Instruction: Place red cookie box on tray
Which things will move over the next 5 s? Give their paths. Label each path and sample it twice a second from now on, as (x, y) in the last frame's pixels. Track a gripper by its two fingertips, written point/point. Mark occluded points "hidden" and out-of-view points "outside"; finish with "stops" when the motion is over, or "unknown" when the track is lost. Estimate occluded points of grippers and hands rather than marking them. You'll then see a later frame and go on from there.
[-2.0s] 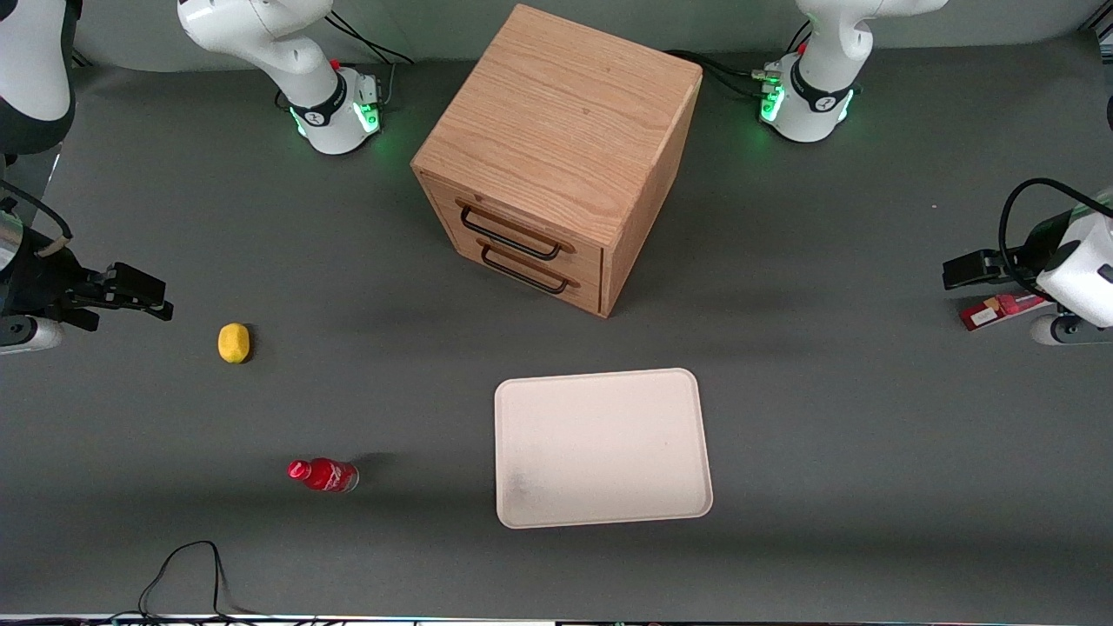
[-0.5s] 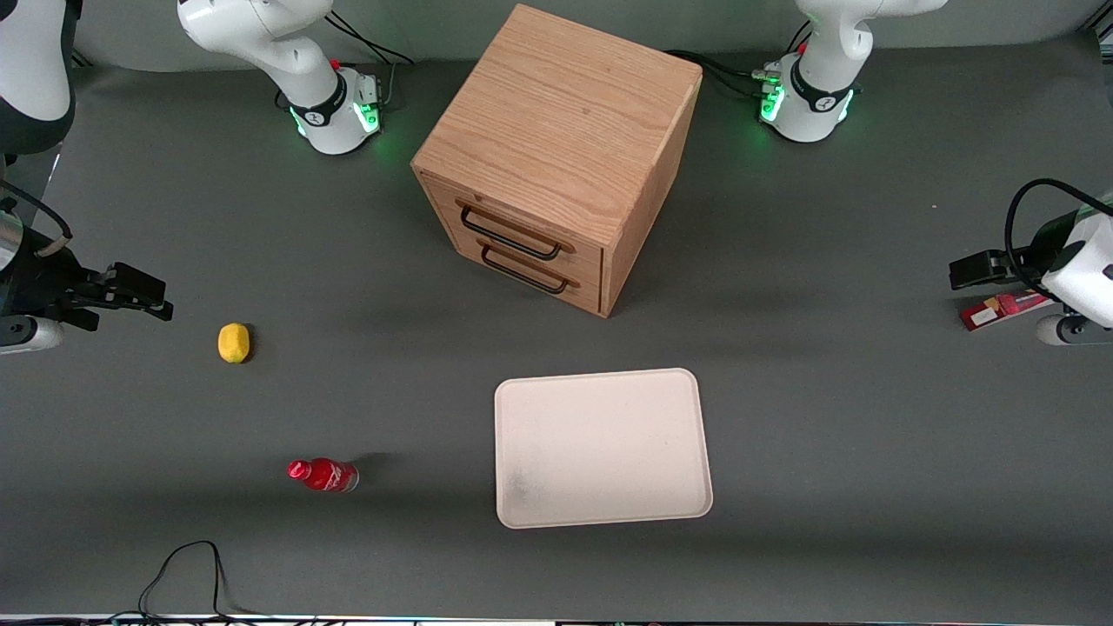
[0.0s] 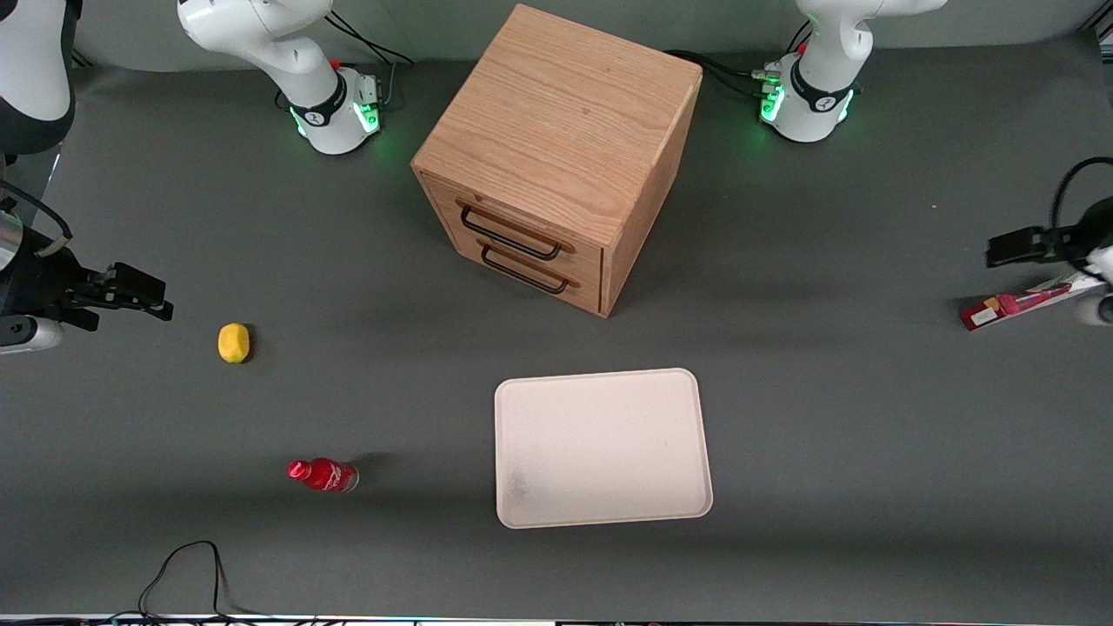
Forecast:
red cookie box: (1035, 297) (1035, 297) (1035, 297) (1035, 297) (1035, 297) (1035, 297) (1035, 297) (1034, 297) (1033, 296) (1077, 294) (1108, 304)
gripper: (986, 262)/(1065, 262) outside outside (1111, 202)/outside (1079, 241)/outside (1053, 261)/(1082, 303) (1037, 271)/(1063, 311) (1034, 277)/(1053, 306) (1042, 290)/(1043, 291) (1086, 291)/(1087, 293) outside

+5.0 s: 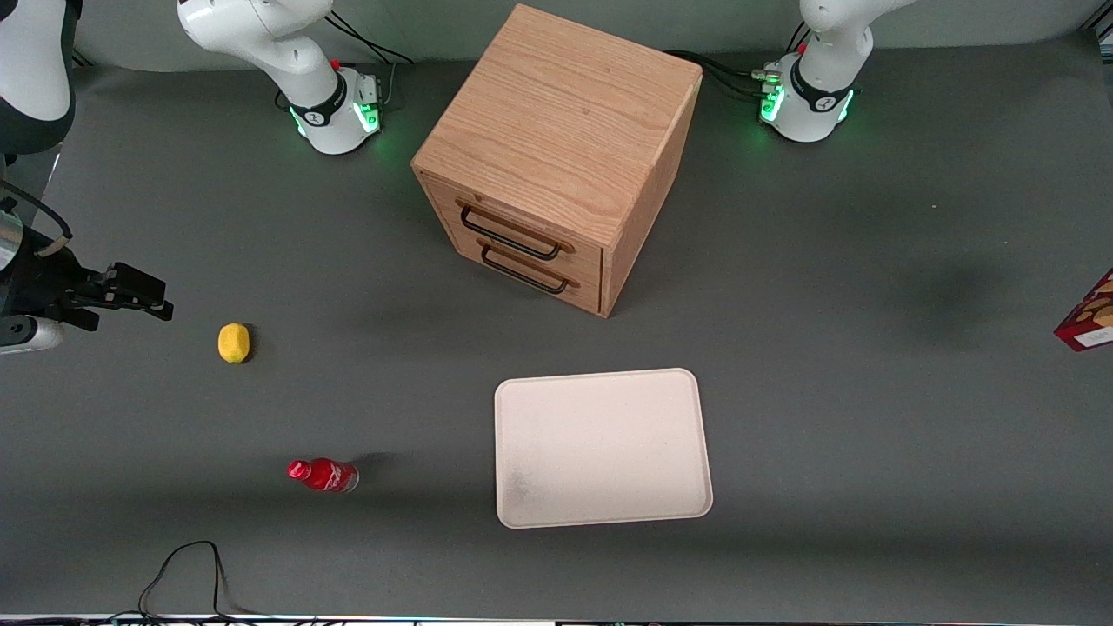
red cookie box: (1111, 304) (1051, 308) (888, 351) (762, 435) (713, 447) (700, 450) (688, 447) stops
gripper: outside (1066, 303)/(1068, 304) (890, 349)/(892, 349) (764, 432)/(765, 432) (716, 447)/(718, 446) (704, 449)/(705, 449) (691, 445)/(692, 445) (687, 445)/(693, 444) (673, 445)/(713, 440) (683, 442)/(734, 437) (805, 385)/(864, 384)

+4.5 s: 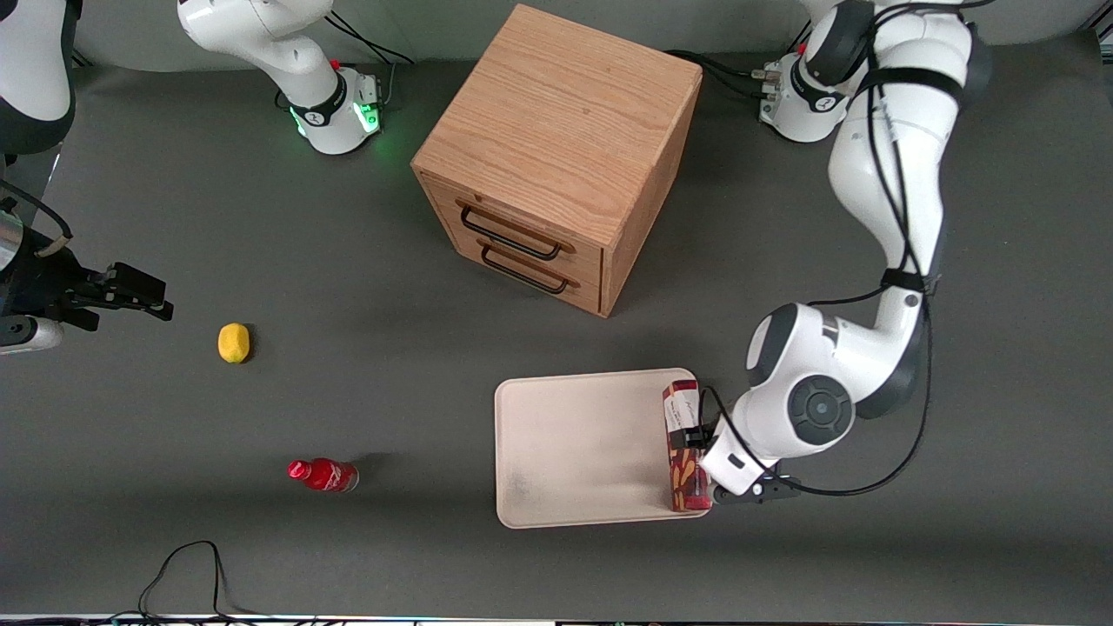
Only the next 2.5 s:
gripper: (679, 443)/(730, 438) (795, 395)/(853, 393) (879, 299)/(945, 294) (941, 276)/(1013, 272) (952, 274)/(1026, 270) unknown

